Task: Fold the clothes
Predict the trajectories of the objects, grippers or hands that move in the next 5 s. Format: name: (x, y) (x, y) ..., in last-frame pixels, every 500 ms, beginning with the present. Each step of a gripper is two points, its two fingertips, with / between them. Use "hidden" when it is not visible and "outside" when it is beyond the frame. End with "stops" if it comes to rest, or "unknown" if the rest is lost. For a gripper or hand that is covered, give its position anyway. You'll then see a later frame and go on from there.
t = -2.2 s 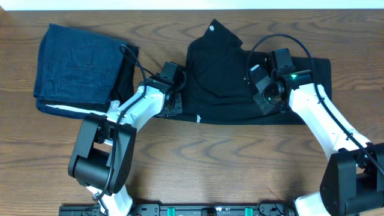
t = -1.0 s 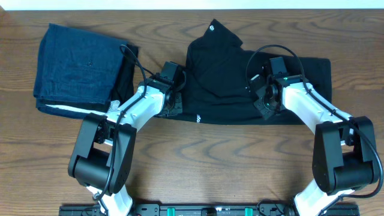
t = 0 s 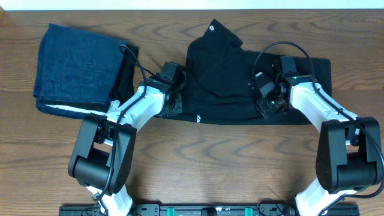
robot's right gripper: (257, 110)/(268, 103) (262, 107)/(262, 107) (264, 98)/(265, 97) (258, 93)/(270, 85) (260, 90)/(274, 81) (265, 85)/(282, 78) (285, 105)/(285, 105) (276, 111)/(276, 111) (277, 101)/(277, 101) (274, 94)/(275, 94) (273, 108)/(273, 108)

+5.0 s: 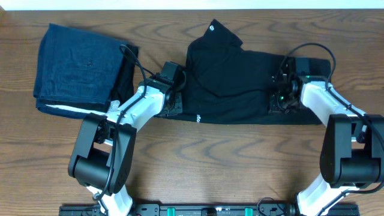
black t-shirt: (241, 88) (241, 88) (241, 88) (241, 88) (241, 88) (241, 88) (241, 88) (241, 88) (241, 88) (241, 88) (234, 92)
robot's left gripper: (167, 109)/(172, 108) (167, 109)/(172, 108) (167, 109)/(172, 108) (167, 109)/(172, 108) (167, 109)/(172, 108) (167, 109)/(172, 108) (167, 109)/(172, 108) (169, 92)/(174, 92) (177, 68)/(178, 68) (174, 83)/(175, 83) (167, 104)/(168, 104)
robot's right gripper: (273, 108)/(273, 108) (274, 101)/(274, 101) (278, 85)/(280, 85) (302, 82)/(304, 83) (306, 100)/(306, 100) (302, 97)/(303, 97) (304, 85)/(310, 87) (306, 80)/(319, 84) (301, 87)/(317, 93) (293, 92)/(320, 103) (293, 93)/(320, 104)

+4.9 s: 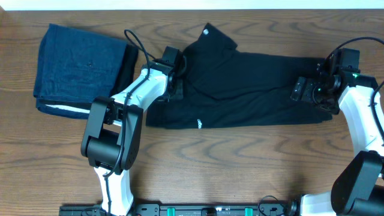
black t-shirt: (236, 90) (223, 101) stops
robot's left gripper: (170, 97)/(170, 97) (160, 124)/(160, 124) (162, 64)/(178, 64) (172, 40)/(189, 42) (174, 42)/(190, 45) (175, 40)/(191, 44) (175, 47)/(191, 51) (175, 47)/(191, 51) (179, 42)/(188, 45) (177, 43)/(190, 46) (178, 45)/(185, 47)
robot's right gripper: (293, 93)/(320, 104) (293, 93)/(320, 104) (290, 91)/(314, 100) (298, 63)/(322, 70) (295, 50)/(316, 52) (291, 50)/(312, 51) (289, 55)/(306, 55) (288, 54)/(305, 53) (289, 54)/(304, 54) (290, 54)/(301, 54) (291, 54)/(300, 54)

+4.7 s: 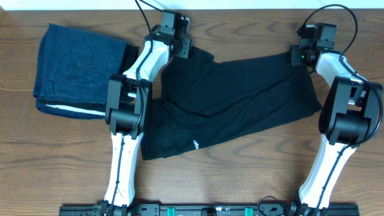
black t-shirt: (223, 101) (223, 100) (223, 100) (223, 102) (223, 106) (222, 112) (222, 116) (222, 120) (222, 124) stops
robot's left gripper: (176, 45)/(189, 48) (180, 46)/(183, 47) (178, 53)/(180, 53) (174, 58)/(174, 58) (165, 67)/(166, 67) (162, 82)/(163, 82) (175, 107)/(175, 107) (171, 133)/(172, 133) (167, 147)/(168, 147) (165, 149)/(169, 149) (169, 117)/(182, 118)
robot's right gripper: (290, 54)/(302, 54) (294, 54)/(295, 54) (294, 54)/(294, 54) (295, 64)/(295, 64) (297, 69)/(297, 69) (299, 79)/(299, 79) (302, 93)/(302, 93) (308, 103)/(308, 103) (312, 107)/(312, 107) (306, 112)/(322, 115) (296, 99)/(300, 100)

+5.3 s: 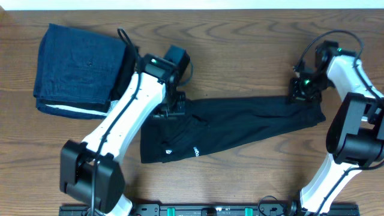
black t-shirt: (222, 125) (222, 125) (226, 125) (228, 122) stops
robot's left gripper: (170, 117)/(171, 116) (160, 133)/(161, 133) (159, 120)/(160, 120) (164, 105)/(165, 105) (166, 95)/(166, 95) (164, 91)/(165, 91) (167, 104)/(168, 104) (168, 104)/(169, 104) (168, 104)/(169, 104) (168, 103)/(169, 103) (164, 107)/(165, 107)
robot's right gripper: (288, 102)/(290, 103) (287, 107)/(288, 107) (294, 114)/(297, 115) (303, 123)/(305, 124) (305, 111)/(309, 113) (244, 84)/(251, 81) (221, 111)/(224, 109) (221, 125)/(223, 124) (218, 133)/(221, 132) (226, 114)/(229, 111) (246, 114)/(247, 113)

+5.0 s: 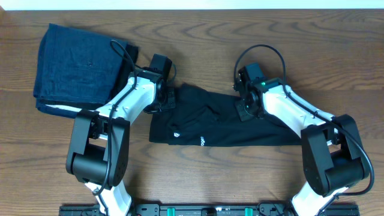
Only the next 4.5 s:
robot's right gripper: (246, 114)/(247, 113) (247, 114)/(255, 112) (232, 117)/(238, 112) (225, 129)/(233, 121) (226, 127)/(231, 123) (226, 128)/(229, 125) (223, 130)/(227, 125) (221, 130)/(228, 123) stops

